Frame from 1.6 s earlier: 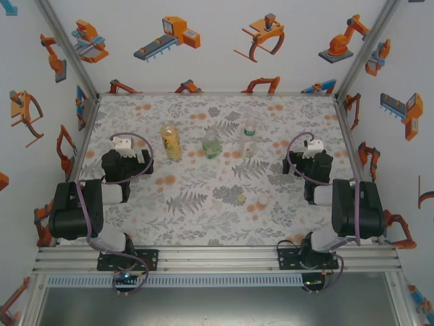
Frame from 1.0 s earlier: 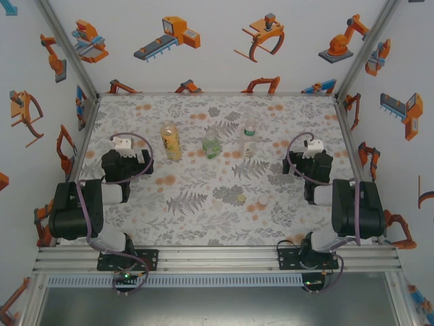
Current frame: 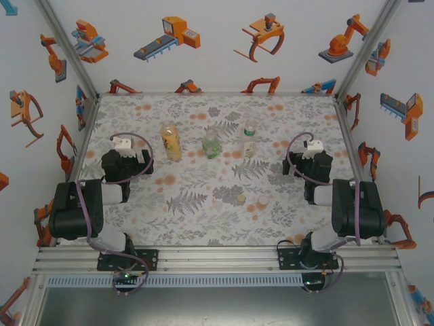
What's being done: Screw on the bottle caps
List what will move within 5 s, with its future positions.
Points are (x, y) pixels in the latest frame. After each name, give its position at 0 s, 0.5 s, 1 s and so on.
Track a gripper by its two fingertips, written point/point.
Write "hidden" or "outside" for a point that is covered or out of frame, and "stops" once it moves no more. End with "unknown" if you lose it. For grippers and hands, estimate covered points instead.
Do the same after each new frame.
clear bottle with green label: (249, 139) (249, 139) (249, 139) (249, 139) (249, 139) (249, 139) (249, 139) (250, 139) (255, 140) (260, 144) (259, 145)
robot's left gripper: (131, 151)/(152, 152) (125, 147)/(148, 147) (113, 139)/(137, 133) (106, 142)/(132, 135) (101, 147)/(125, 139) (102, 147)/(127, 140) (102, 147)/(127, 140) (103, 147)/(128, 140) (123, 146)/(145, 143) (167, 137)/(184, 148) (204, 143)/(214, 165)
robot's right gripper: (287, 153)/(308, 153) (291, 145)/(311, 145) (274, 144)/(292, 142) (250, 143)/(268, 140) (242, 132)/(259, 130) (239, 126)/(256, 124) (241, 126)/(254, 125) (242, 127)/(253, 125) (244, 130)/(256, 128) (246, 144)/(258, 139) (242, 142)/(251, 133)

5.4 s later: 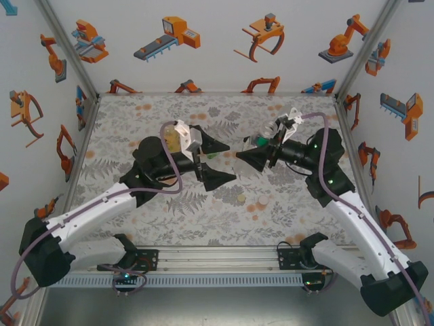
clear bottle with green label: (256, 146) (256, 145) (258, 146) (258, 146) (256, 146) (247, 145) (215, 138) (200, 142) (197, 145) stops
robot's left gripper: (228, 142)/(233, 169) (251, 139)/(254, 167) (261, 147)/(259, 170) (262, 151)/(260, 168) (262, 150)/(261, 167) (254, 150)/(254, 167) (216, 140)/(223, 155) (192, 144)/(201, 157) (185, 146)/(194, 158) (187, 149)/(196, 161) (187, 150)/(196, 162)
robot's right gripper: (242, 142)/(248, 130) (244, 142)/(246, 129) (245, 144)/(247, 131) (246, 145)/(248, 131) (248, 145)/(250, 130) (253, 152)/(257, 133) (251, 154)/(258, 138) (244, 147)/(255, 138) (251, 154)/(264, 151) (259, 168)/(272, 168) (262, 182)/(274, 185)

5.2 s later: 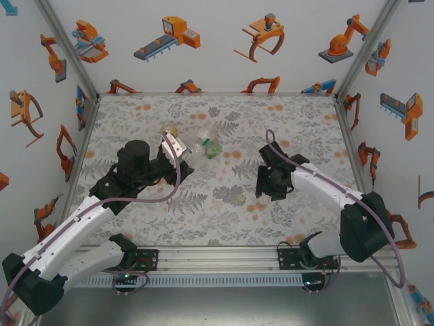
clear bottle with green label: (199, 146) (199, 147) (200, 147) (200, 147) (200, 147) (201, 147) (202, 148) (203, 148) (205, 149) (207, 150) (213, 163)
robot's left gripper: (188, 150)/(196, 162) (188, 150)/(197, 162) (188, 150)/(197, 162) (188, 150)/(197, 162) (189, 151)/(198, 163) (189, 151)/(198, 163) (189, 151)/(198, 163) (190, 152)/(199, 163) (192, 153)/(201, 165) (194, 154)/(202, 166) (201, 159)/(207, 172)
robot's right gripper: (260, 186)/(272, 188) (260, 185)/(272, 188) (256, 187)/(269, 189) (257, 187)/(269, 189) (257, 188)/(269, 189) (258, 189)/(269, 191) (258, 189)/(268, 191) (258, 189)/(268, 191) (258, 189)/(268, 191) (258, 190)/(267, 192) (247, 172)/(256, 172)

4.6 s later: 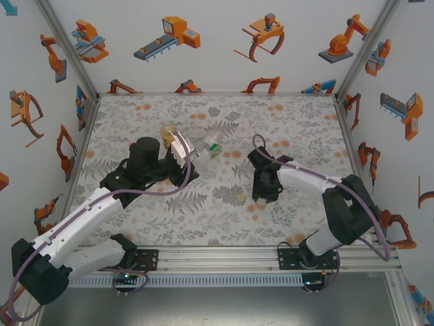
clear bottle with green label: (207, 150) (214, 166) (219, 180) (220, 190) (221, 196) stops
white bottle cap: (261, 201) hidden hidden hidden (251, 192) (248, 193) (247, 193) (246, 193) (245, 193) (244, 193) (242, 191)
robot's left gripper: (195, 155)/(203, 167) (203, 162)/(208, 174) (212, 182)/(212, 198) (212, 190)/(211, 206) (213, 193)/(211, 209) (213, 193)/(211, 209) (212, 194)/(210, 209) (212, 193)/(210, 209) (212, 194)/(210, 210) (212, 195)/(210, 211) (208, 193)/(207, 209)
robot's right gripper: (257, 190)/(267, 191) (244, 168)/(253, 167) (246, 175)/(251, 165) (248, 196)/(248, 182) (245, 196)/(244, 182) (244, 198)/(242, 184) (242, 198)/(240, 184) (241, 197)/(239, 183) (240, 198)/(238, 184) (239, 198)/(238, 185) (235, 186)/(237, 177)

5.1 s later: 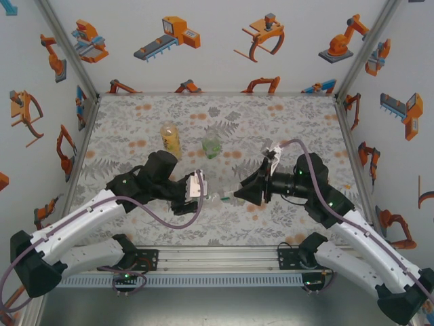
clear bottle with green label: (218, 195) (218, 192) (217, 189) (217, 188) (218, 190) (218, 191) (218, 191) (218, 192) (217, 188) stops
white bottle cap: (241, 191) (241, 187) (240, 184) (240, 183) (241, 184) (241, 186) (242, 186) (242, 187) (239, 182) stops
robot's left gripper: (207, 192)/(207, 207) (206, 185)/(208, 200) (206, 184)/(207, 199) (210, 185)/(210, 201) (210, 186)/(210, 202) (210, 187)/(210, 204) (210, 188)/(210, 204) (210, 188)/(209, 204) (206, 184)/(207, 200) (202, 183)/(204, 199) (206, 182)/(208, 198)
robot's right gripper: (236, 181)/(239, 174) (240, 165)/(244, 170) (240, 163)/(244, 171) (244, 154)/(255, 154) (241, 188)/(242, 167) (240, 195)/(238, 175) (237, 193)/(236, 176) (237, 190)/(236, 176) (233, 172)/(236, 164) (235, 165)/(240, 170) (237, 161)/(247, 166)

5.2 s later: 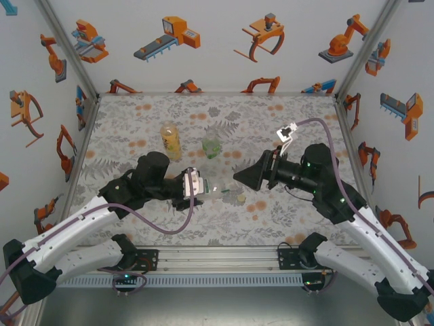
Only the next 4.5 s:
robot's right gripper: (240, 160)/(250, 157) (241, 190)/(242, 166) (239, 194)/(237, 174) (236, 192)/(234, 175) (235, 188)/(234, 175) (233, 171)/(237, 165) (237, 164)/(242, 168) (232, 164)/(240, 170) (229, 166)/(236, 170) (230, 165)/(236, 170)

